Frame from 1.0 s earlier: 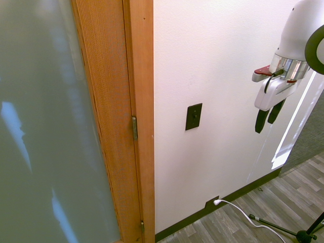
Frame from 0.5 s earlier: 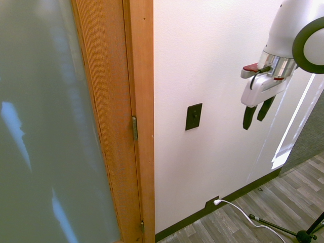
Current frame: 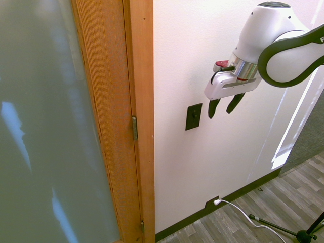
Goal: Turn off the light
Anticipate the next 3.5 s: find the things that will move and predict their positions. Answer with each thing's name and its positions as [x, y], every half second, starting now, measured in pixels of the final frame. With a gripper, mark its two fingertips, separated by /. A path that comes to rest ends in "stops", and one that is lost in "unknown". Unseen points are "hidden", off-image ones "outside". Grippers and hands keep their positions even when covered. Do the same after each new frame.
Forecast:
robot gripper: [211, 119]/[228, 113] [205, 118]/[220, 113] [198, 118]/[212, 113] [192, 117]/[205, 113] [193, 117]/[201, 114] [194, 118]/[198, 115] [194, 121]/[197, 119] [206, 117]/[209, 115]

